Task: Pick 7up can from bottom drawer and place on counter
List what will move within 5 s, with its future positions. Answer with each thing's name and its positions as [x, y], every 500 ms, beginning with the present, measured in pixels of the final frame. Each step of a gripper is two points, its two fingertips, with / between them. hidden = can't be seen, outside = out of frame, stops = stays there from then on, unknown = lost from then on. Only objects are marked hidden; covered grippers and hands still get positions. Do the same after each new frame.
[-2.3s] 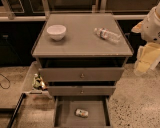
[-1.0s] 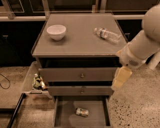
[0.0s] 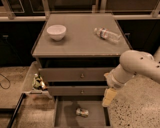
robot gripper with cream fingers: [104, 75]/[104, 105] [103, 76]/[104, 107] [104, 83]/[103, 114] [105, 89]/[103, 117] [105, 92]/[103, 119] [104, 93]/[102, 119] [103, 95]/[101, 120] [100, 98]/[98, 122] [98, 100]/[95, 123] [96, 101]/[93, 123] [94, 101]/[91, 124]

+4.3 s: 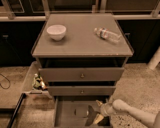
robot gripper with cream fingers: [96, 101]/[94, 123] [95, 101]/[92, 124] [93, 101]/[90, 123] [90, 101]/[87, 122] [88, 101]/[86, 122] [87, 102]/[84, 122] [85, 103]/[82, 121] [84, 106]/[81, 119] [83, 107]/[81, 117] [83, 107]/[82, 116] [84, 106]/[82, 116]

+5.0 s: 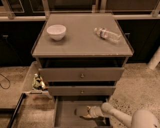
white and green 7up can: [83, 112] [86, 108] [91, 105] [95, 101] [96, 100] [96, 98] [98, 87] [100, 71] [99, 62] [96, 57] [94, 47]
robot gripper with cream fingers: [84, 106]/[82, 116] [87, 103]/[85, 113] [92, 99]/[92, 110] [96, 95]/[95, 107] [97, 94]/[95, 106] [97, 92]/[96, 105] [99, 80]/[98, 95] [101, 63]/[99, 79] [100, 54]/[98, 71] [97, 48]/[95, 65] [94, 38]/[93, 55]

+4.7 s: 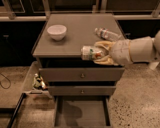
white and green 7up can: [94, 53] [93, 44] [92, 35] [91, 28] [90, 29] [90, 30] [90, 31] [90, 33] [90, 35] [90, 37] [90, 37]
robot gripper with cream fingers: [95, 44]/[94, 62] [94, 35]/[93, 51] [93, 26]/[92, 41] [93, 20]/[92, 34] [91, 21]/[90, 35] [92, 23]/[89, 35] [92, 25]/[89, 36] [92, 27]/[89, 37] [92, 30]/[90, 39] [92, 32]/[90, 40] [92, 32]/[90, 40]

